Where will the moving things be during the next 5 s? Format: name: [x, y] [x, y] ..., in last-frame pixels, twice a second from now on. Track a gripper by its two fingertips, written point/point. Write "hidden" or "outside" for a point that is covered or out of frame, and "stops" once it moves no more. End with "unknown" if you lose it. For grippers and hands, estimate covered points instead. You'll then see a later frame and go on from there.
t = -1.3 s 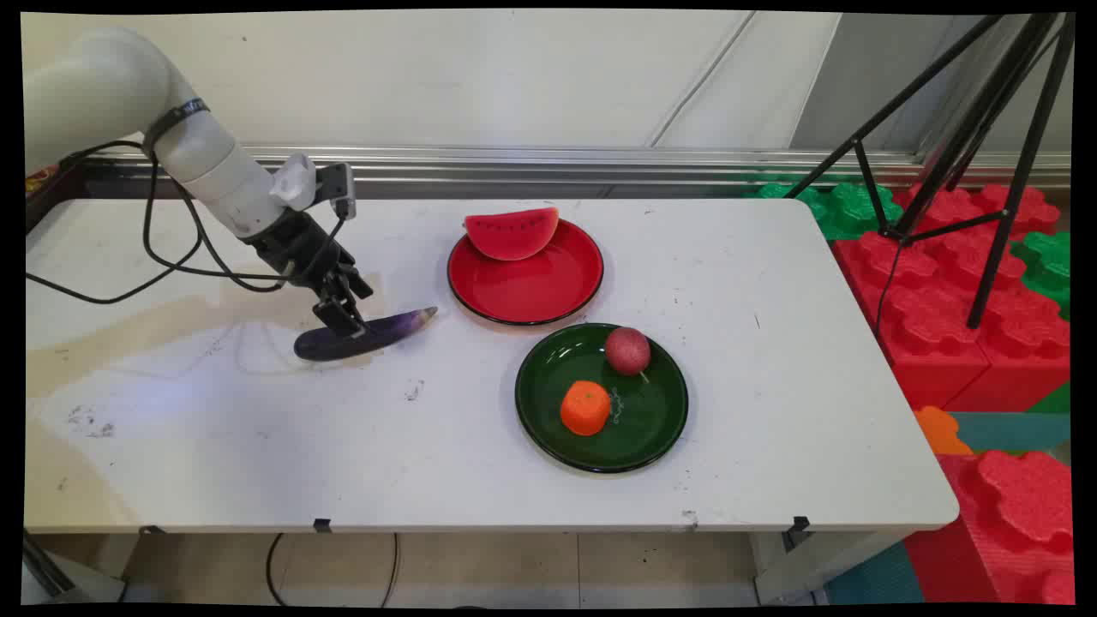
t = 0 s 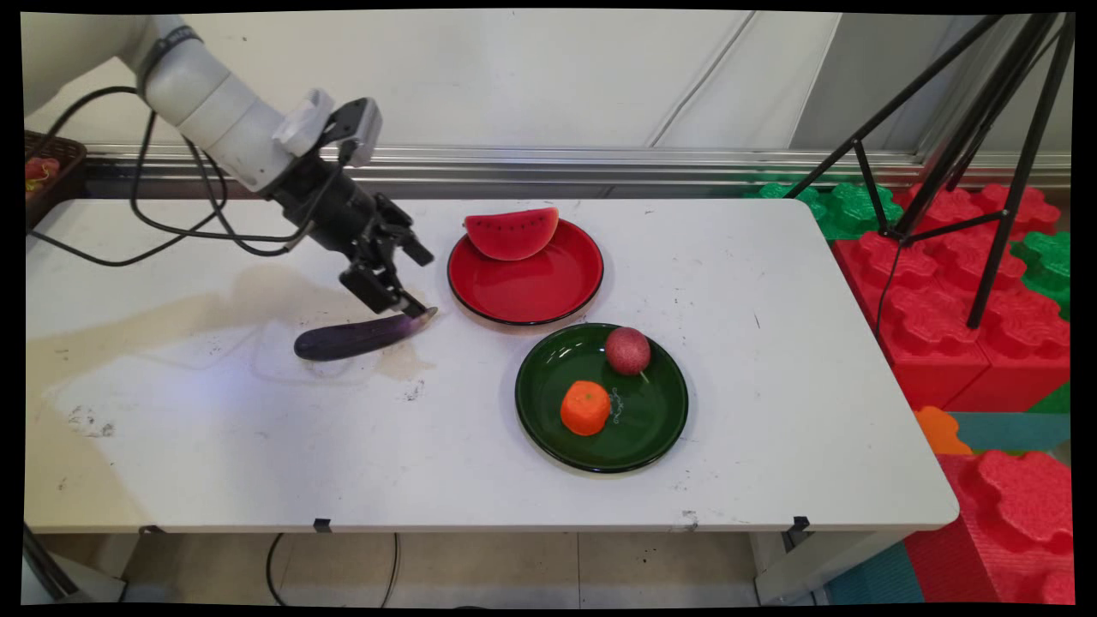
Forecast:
orange mandarin: [584, 408] [584, 408] [584, 408] [584, 408] [584, 408] [584, 408] [584, 408] [585, 406] [587, 404] [587, 392] [580, 372]
black robot gripper: [422, 314]/[428, 260] [469, 335]/[478, 280] [514, 369]/[527, 313] [548, 398]/[559, 338] [569, 418]/[578, 356] [574, 430]/[585, 367] [575, 436]/[588, 373] [578, 433]/[590, 378] [582, 427]/[590, 382] [584, 414]/[589, 374] [579, 393]/[581, 354]

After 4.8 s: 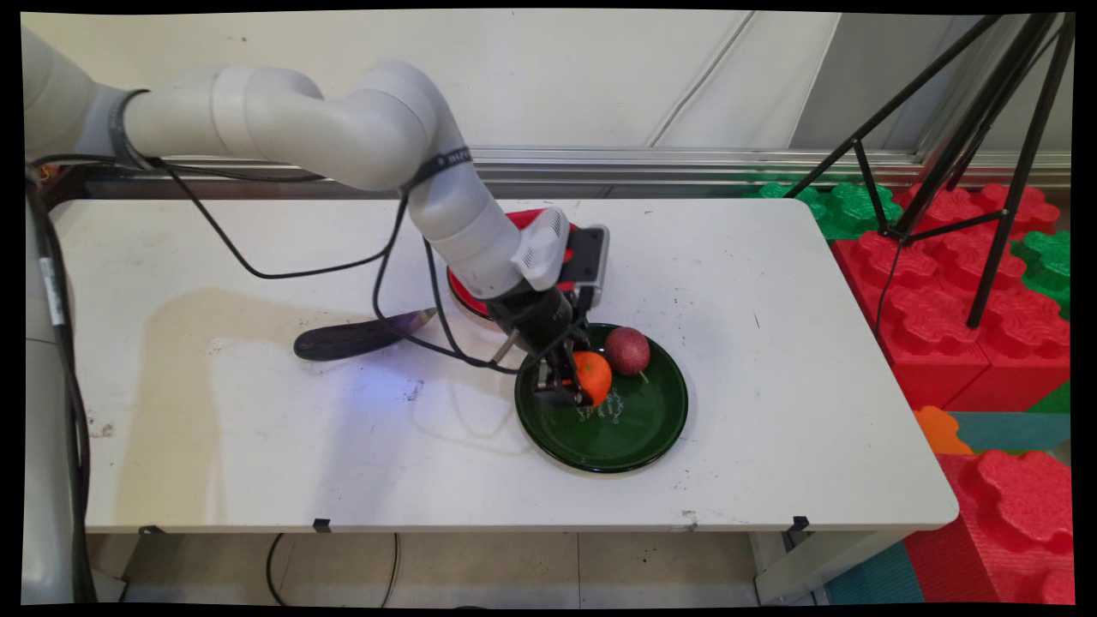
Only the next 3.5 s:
orange mandarin: [586, 379] [572, 361] [534, 344] [478, 334] [426, 345] [389, 360] [378, 372] [377, 381]
black robot gripper: [584, 401]/[588, 362] [570, 382]/[572, 342] [533, 366]/[534, 325] [476, 357]/[478, 315] [425, 367]/[427, 326] [387, 382]/[390, 341] [376, 393]/[381, 352] [374, 399]/[381, 358]

